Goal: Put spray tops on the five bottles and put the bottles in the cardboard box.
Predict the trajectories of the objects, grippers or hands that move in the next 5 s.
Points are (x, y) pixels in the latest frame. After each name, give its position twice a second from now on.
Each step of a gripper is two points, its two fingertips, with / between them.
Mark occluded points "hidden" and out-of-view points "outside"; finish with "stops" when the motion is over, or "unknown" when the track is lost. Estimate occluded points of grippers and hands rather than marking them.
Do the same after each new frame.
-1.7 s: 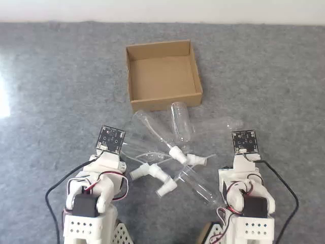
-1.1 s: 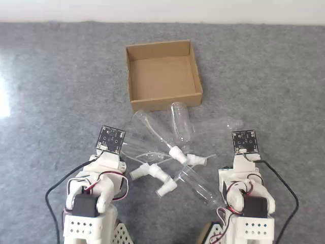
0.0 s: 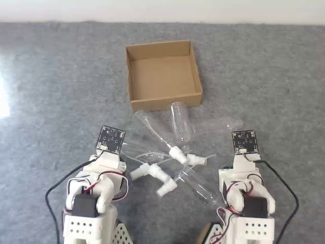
right gripper: (230, 166)/(234, 166) (230, 165)/(234, 165) (230, 164)/(234, 164) (230, 164)/(234, 164) (234, 151)/(239, 151) (240, 142)/(245, 143) (248, 138)/(254, 139) (256, 128)/(262, 130) (252, 124)/(262, 127) (243, 120)/(258, 126) (228, 118)/(245, 131)

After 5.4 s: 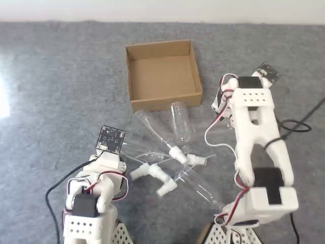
clear plastic bottle: (215, 127) (216, 128) (221, 129) (227, 128) (231, 129) (231, 135) (231, 137) (232, 143) (230, 141) (229, 131) (235, 129)
right gripper: (222, 119)/(240, 132) (219, 121)/(238, 135) (220, 120)/(241, 134) (224, 118)/(247, 131) (227, 116)/(252, 130) (226, 119)/(250, 136) (227, 127)/(251, 141) (230, 138)/(251, 146) (229, 135)/(250, 143) (229, 118)/(249, 128) (229, 113)/(252, 117)

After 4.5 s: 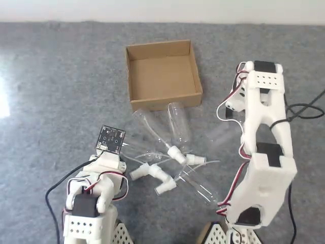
clear plastic bottle: (229, 131) (235, 129) (240, 128) (237, 130) (235, 133) (223, 136) (220, 142) (221, 139) (222, 135) (223, 133) (227, 132)
left gripper: (111, 159)/(115, 160) (111, 159)/(115, 160) (111, 159)/(115, 160) (111, 159)/(115, 160) (111, 159)/(115, 160) (111, 159)/(115, 160) (111, 159)/(115, 160) (111, 159)/(115, 160) (111, 159)/(115, 160) (110, 154)/(114, 155) (106, 142)/(110, 144)
right gripper: (229, 118)/(249, 128) (229, 113)/(252, 117) (229, 109)/(254, 109) (223, 111)/(250, 109) (218, 114)/(245, 109) (208, 116)/(235, 108) (207, 121)/(233, 114) (207, 120)/(232, 112) (207, 118)/(231, 110) (209, 116)/(233, 109) (213, 115)/(237, 109)

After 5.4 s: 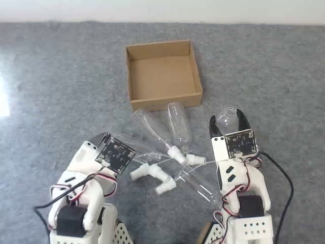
clear plastic bottle: (227, 132) (233, 130) (236, 129) stops
left gripper: (107, 133)/(111, 135) (111, 132)/(114, 136) (126, 151)/(127, 156) (137, 165)/(137, 175) (143, 164)/(142, 180) (144, 163)/(144, 180) (146, 162)/(145, 180) (146, 163)/(145, 179) (145, 163)/(146, 175) (143, 162)/(145, 174) (140, 159)/(144, 173)
right gripper: (213, 115)/(238, 109) (219, 113)/(244, 107) (223, 111)/(248, 107) stops

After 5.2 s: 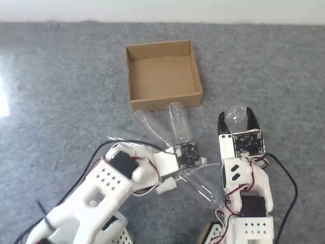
left gripper: (139, 158)/(144, 172) (142, 157)/(149, 172) (145, 155)/(155, 173) (147, 156)/(157, 173) (151, 164)/(158, 179) (154, 171)/(158, 182) (154, 168)/(158, 178) (151, 161)/(155, 170) (150, 144)/(156, 151) (151, 120)/(160, 125) (145, 97)/(158, 103)

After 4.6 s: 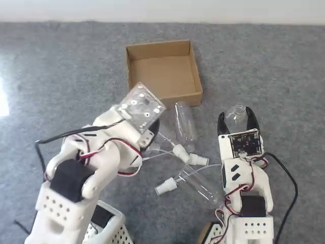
clear plastic bottle: (236, 129) (231, 128) (225, 124) (210, 122) (192, 127) (172, 143) (169, 147) (166, 147) stops
white spray top with tube: hidden hidden (140, 91) (118, 97) (96, 106) (89, 111) (89, 115) (102, 118) (105, 118) (102, 119) (106, 119)
left gripper: (149, 113)/(159, 118) (145, 93)/(158, 99) (138, 77)/(155, 82) (109, 84)/(130, 85) (82, 94)/(105, 90) (73, 101)/(100, 97) (72, 106)/(99, 102) (87, 107)/(114, 105) (90, 107)/(117, 106) (86, 109)/(114, 107) (90, 109)/(118, 108)
right gripper: (223, 112)/(247, 107) (218, 112)/(242, 106) (210, 110)/(234, 102) (193, 110)/(217, 99) (174, 119)/(197, 104) (155, 139)/(171, 121) (152, 143)/(166, 124) (149, 145)/(162, 125) (147, 142)/(160, 123) (148, 143)/(160, 124) (146, 145)/(158, 126)

